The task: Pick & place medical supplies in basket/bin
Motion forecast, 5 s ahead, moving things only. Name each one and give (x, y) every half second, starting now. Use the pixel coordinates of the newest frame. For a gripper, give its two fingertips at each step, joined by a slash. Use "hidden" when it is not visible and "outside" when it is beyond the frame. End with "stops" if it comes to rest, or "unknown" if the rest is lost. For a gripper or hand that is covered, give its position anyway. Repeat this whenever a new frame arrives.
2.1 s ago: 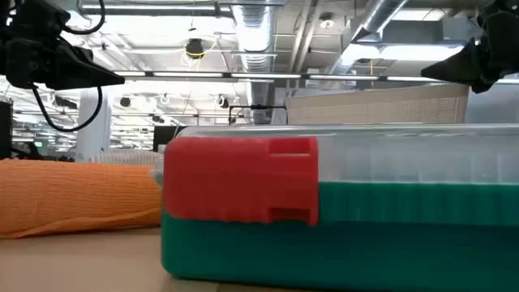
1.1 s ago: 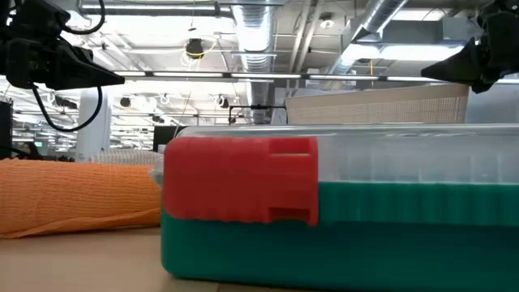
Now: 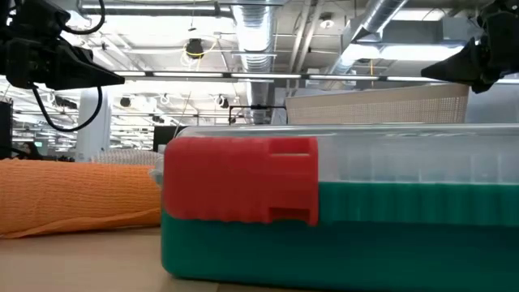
robot's left gripper: (124, 83)/(120, 84) (124, 83)/(120, 84) (124, 83)/(120, 84) (124, 83)/(120, 84) (124, 83)/(120, 84) (119, 77)/(112, 74) (103, 31)/(90, 17) (120, 67)/(114, 54) (133, 18)/(126, 5) (166, 10)/outside (201, 52)/(200, 49)

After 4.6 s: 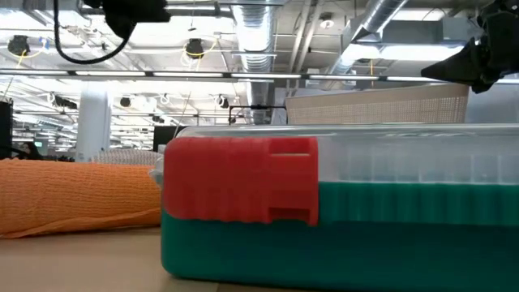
white gauze roll: (126, 168) (126, 168) (126, 168) (126, 168) (126, 168) (126, 168) (156, 145) (284, 53) (319, 49) hidden hidden
robot's left gripper: (174, 22)/(171, 13) (208, 56)/(208, 52) (225, 70)/(226, 68) (225, 71)/(223, 61) (187, 115)/(193, 100) (135, 189)/(141, 186) (142, 195)/(147, 196) (294, 44)/(301, 39) (327, 74)/(333, 70) (331, 102)/(343, 98) (327, 66)/(339, 61)

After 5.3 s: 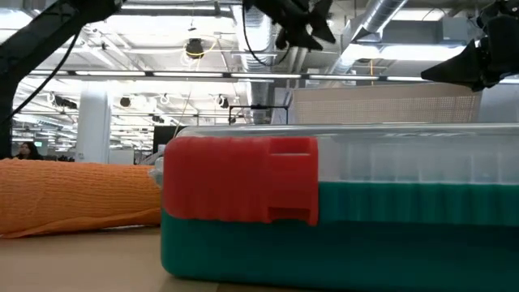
beige mesh basket: (387, 130) (387, 130) (387, 130) (387, 130) (387, 130) (386, 130) (385, 129) (384, 129) (379, 128) stops
robot's left gripper: (322, 46)/(333, 40) outside outside outside outside outside outside stops
robot's right gripper: (421, 76)/(421, 76) (421, 76)/(421, 76) (421, 60)/(421, 60) outside outside (357, 4)/(355, 16) (292, 75)/(299, 84) (262, 125)/(272, 127) (273, 169)/(283, 168) (269, 185)/(277, 183) (274, 189)/(280, 188)

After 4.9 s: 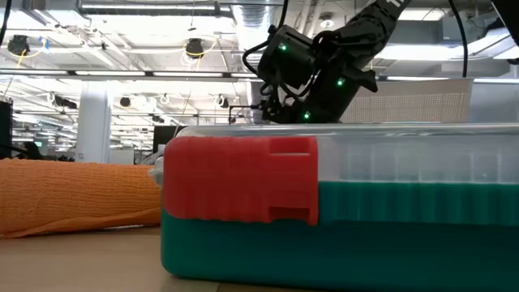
robot's right gripper: (274, 187)/(280, 186) (252, 170)/(259, 170) (284, 174)/(290, 171) (292, 177)/(298, 174) (290, 180)/(301, 176) (282, 181)/(299, 178) (283, 204)/(294, 200) (269, 157)/(271, 157) (309, 3)/(312, 4) (376, 43)/(379, 43) (367, 89)/(373, 86)

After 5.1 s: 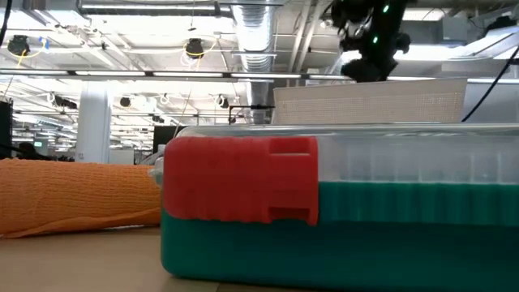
orange bandage roll: (83, 197) (83, 197) (83, 197) (83, 197) (83, 197) (83, 197) (83, 197) (83, 197) (83, 196) (86, 193) (164, 137)
robot's left gripper: outside outside outside (215, 21)/(212, 4) (141, 87)/(124, 88) (149, 77)/(132, 68) (191, 13)/outside (132, 29)/(143, 6) (107, 150)/(100, 128) (109, 232)/(100, 242) (158, 198)/(159, 201)
robot's right gripper: (366, 97)/(373, 92) (366, 104)/(373, 97) (350, 18)/(357, 19) outside/(376, 3) (375, 7)/(377, 12) (370, 18)/(370, 20) (369, 26)/(369, 26) (366, 24)/(366, 25) (363, 22)/(364, 24) (361, 21)/(363, 23) (373, 25)/(373, 26)

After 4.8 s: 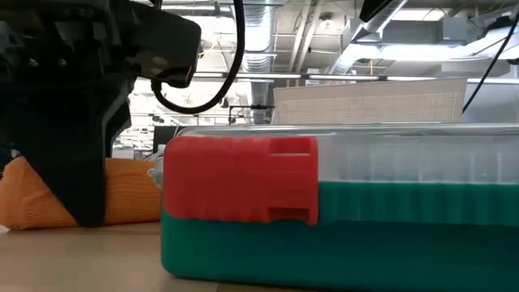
orange bandage roll: (88, 192) (280, 55) (303, 66) (326, 77) hidden hidden hidden hidden hidden hidden hidden
robot's left gripper: (119, 235)/(116, 242) (272, 75)/(279, 74) (314, 66)/(319, 64) (321, 94)/(329, 92) (325, 51)/(336, 48) (303, 39)/(311, 34) (266, 37)/(269, 35) (273, 18)/(277, 18) (276, 20)/(280, 16) stops
robot's right gripper: (363, 22)/(364, 24) (381, 20)/(381, 22) (400, 1)/(399, 5) outside outside/(405, 3) outside/(409, 5) (474, 8)/(469, 17) outside outside outside outside

